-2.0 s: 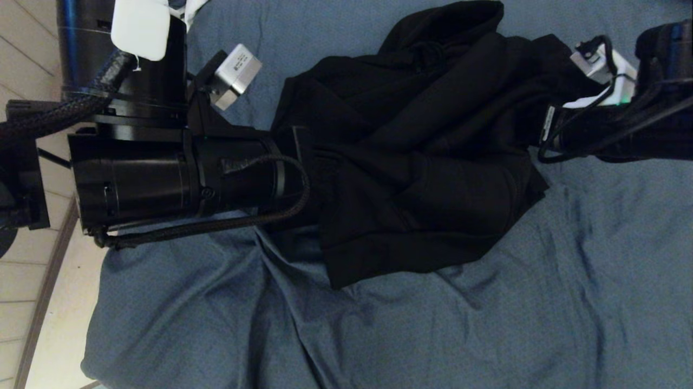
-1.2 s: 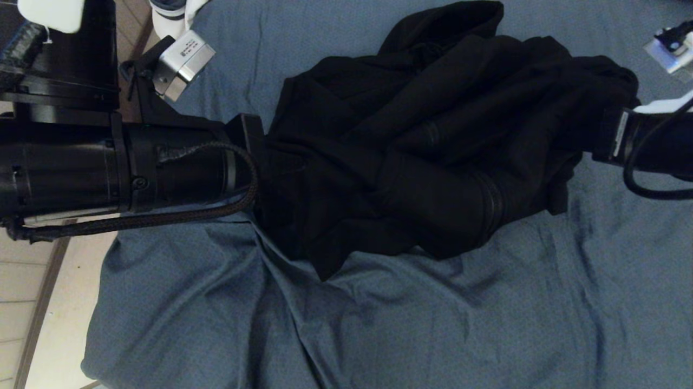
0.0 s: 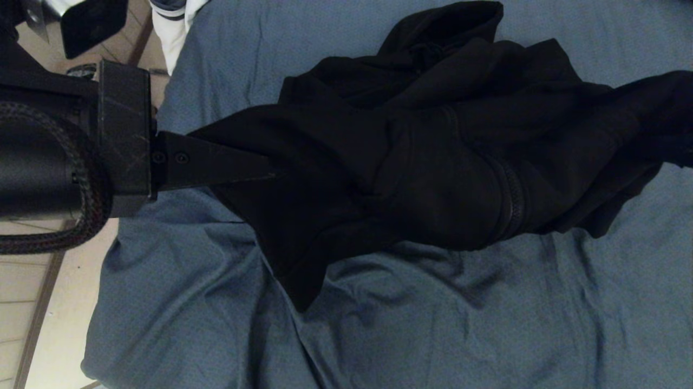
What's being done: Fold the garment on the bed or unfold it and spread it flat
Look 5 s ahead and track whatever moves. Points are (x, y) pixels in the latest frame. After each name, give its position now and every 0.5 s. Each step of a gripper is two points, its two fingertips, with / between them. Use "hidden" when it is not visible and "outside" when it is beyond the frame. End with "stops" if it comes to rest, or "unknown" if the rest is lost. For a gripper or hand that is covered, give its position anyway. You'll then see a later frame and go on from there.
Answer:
black zip-up hoodie: (430, 151) (425, 136) (422, 136) (420, 185) (414, 205) (408, 185) (405, 136) stops
robot's left gripper: (271, 155)/(273, 154) (258, 113)/(261, 111) (253, 137)/(256, 135) (224, 235)/(226, 235) (218, 296)/(220, 296) (228, 195)/(230, 194) (279, 135)/(281, 134) (276, 137)/(283, 132) (249, 134)/(278, 107) (218, 141)/(257, 109) (212, 145)/(254, 110)
robot's right gripper: (621, 139)/(624, 140) (620, 118)/(623, 119) (596, 121)/(598, 122) (614, 195)/(617, 196) (617, 251)/(620, 251) (581, 185)/(584, 186) (513, 139)/(515, 140) (484, 138)/(499, 141) (493, 118)/(526, 125) (508, 106)/(553, 115) (505, 108)/(553, 117)

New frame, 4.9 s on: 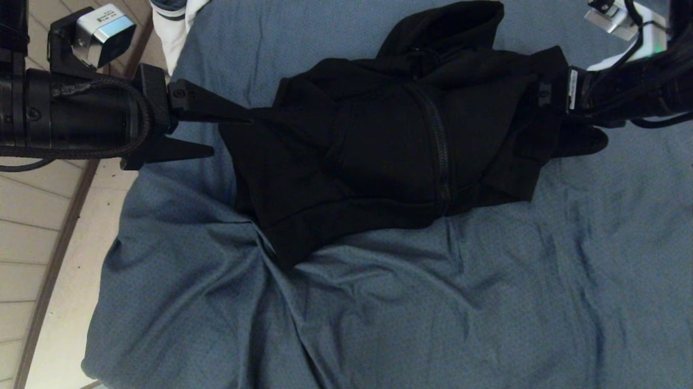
robot's left gripper: (212, 144)/(254, 109) (210, 146)/(253, 111) (208, 145)/(252, 109) (207, 145)/(251, 108) (207, 130)/(250, 89) (211, 123)/(254, 85) (213, 125)/(257, 88) (224, 135)/(269, 101) (227, 137)/(272, 103) (215, 125)/(259, 86) (195, 122)/(224, 92)
robot's right gripper: (505, 109)/(553, 118) (505, 109)/(555, 117) (503, 101)/(555, 110) (502, 107)/(554, 115) (506, 104)/(562, 111) (501, 111)/(556, 114) (520, 97)/(549, 99) (526, 93)/(550, 94) (519, 94)/(563, 97) (560, 97)/(615, 101) (605, 104)/(640, 105)

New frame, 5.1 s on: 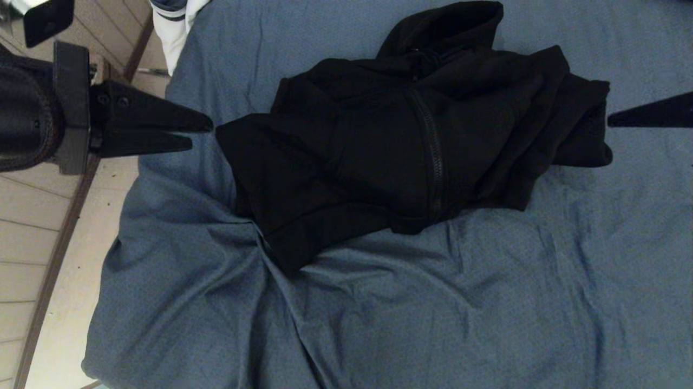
robot's left gripper: (190, 137)/(212, 117) (218, 239)/(219, 239) (254, 218)/(255, 218) (253, 214)/(275, 210) (252, 222)/(290, 213) (258, 222)/(301, 211) (294, 227)/(345, 217) (295, 241)/(349, 235) (302, 239)/(330, 237) (315, 233)/(317, 233) (316, 232)/(318, 231)
robot's right gripper: (616, 118)/(643, 119) (609, 204)/(611, 203) (565, 229)/(567, 229) (563, 234)/(564, 234) (553, 240)/(554, 240) (560, 232)/(561, 232) (558, 232)/(560, 232) (556, 232)/(558, 232) (558, 231)/(560, 231) stops

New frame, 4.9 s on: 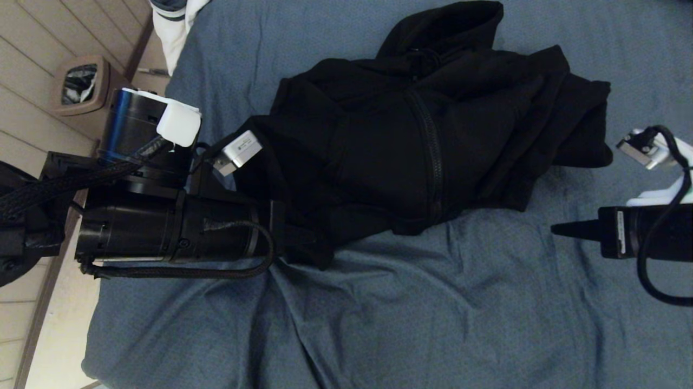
black zip-up hoodie: (408, 135) (408, 135) (408, 135) (408, 135) (408, 135) (407, 135) (407, 135) (408, 139) (409, 144) (410, 149) (419, 177)
robot's left gripper: (316, 231)/(318, 231) (316, 228)/(318, 228) (315, 227)/(318, 226) (314, 227)/(316, 226) (313, 228)/(316, 227) (314, 226)/(316, 226) (314, 229)/(317, 229) (314, 229)/(317, 228) (308, 223)/(311, 222) (280, 221)/(282, 220) (225, 254)/(228, 254)
robot's right gripper: (560, 227)/(561, 227) (568, 218)/(569, 218) (572, 213)/(574, 213) (563, 209)/(582, 209) (544, 215)/(581, 215) (514, 197)/(553, 198) (501, 203)/(530, 203) (512, 199)/(513, 199) (524, 188)/(525, 188) (569, 185)/(570, 185) (636, 243)/(637, 243)

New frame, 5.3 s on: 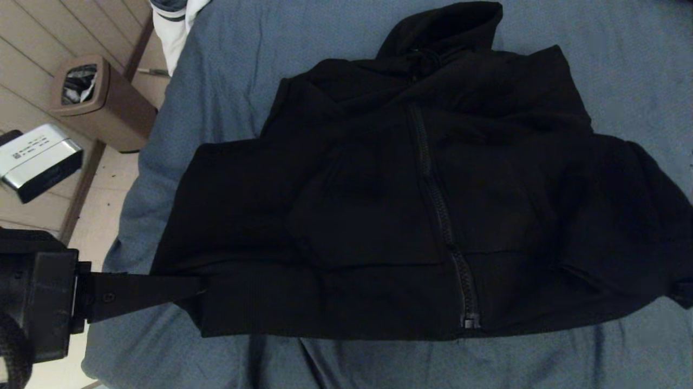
black zip-up hoodie: (426, 199) (419, 199) (414, 136) (410, 109) (406, 99) (407, 93) (409, 89) stops
robot's left gripper: (202, 276)/(204, 276) (178, 265)/(180, 265) (185, 120)/(186, 118) (243, 67)/(245, 65) (249, 36)/(251, 34) (250, 14)/(251, 12) (252, 18)/(254, 16) (248, 41)/(262, 27) (230, 36)/(259, 3) (214, 61)/(250, 21) (218, 77)/(257, 33)
robot's right gripper: (683, 285)/(684, 284) outside (655, 178)/(656, 178) (567, 111)/(568, 111) (555, 67)/(557, 67) (580, 46)/(582, 46) (589, 32)/(591, 32) (569, 37)/(571, 37) (580, 21)/(582, 21) (570, 12)/(600, 15) (570, 7)/(625, 15)

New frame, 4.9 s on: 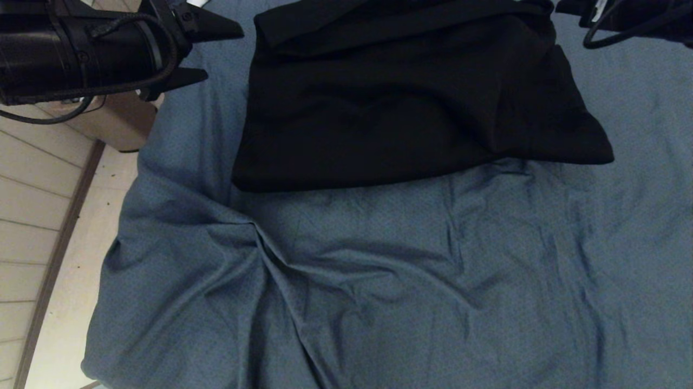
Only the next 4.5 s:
robot's left gripper: (209, 67)/(247, 23) (243, 115)/(287, 78) (277, 128)/(323, 96) (284, 152)/(325, 129) (256, 162)/(296, 144) (244, 150)/(284, 130) (223, 146)/(266, 122) (231, 157)/(276, 134) (228, 150)/(273, 126) (225, 138)/(270, 111)
robot's right gripper: (567, 5)/(618, 12) (576, 45)/(603, 50) (512, 97)/(514, 97) (502, 125)/(503, 126) (552, 126)/(554, 126) (545, 100)/(547, 100) (541, 41)/(543, 41) (558, 33)/(560, 33) (576, 39)/(578, 39) (638, 39)/(641, 40)

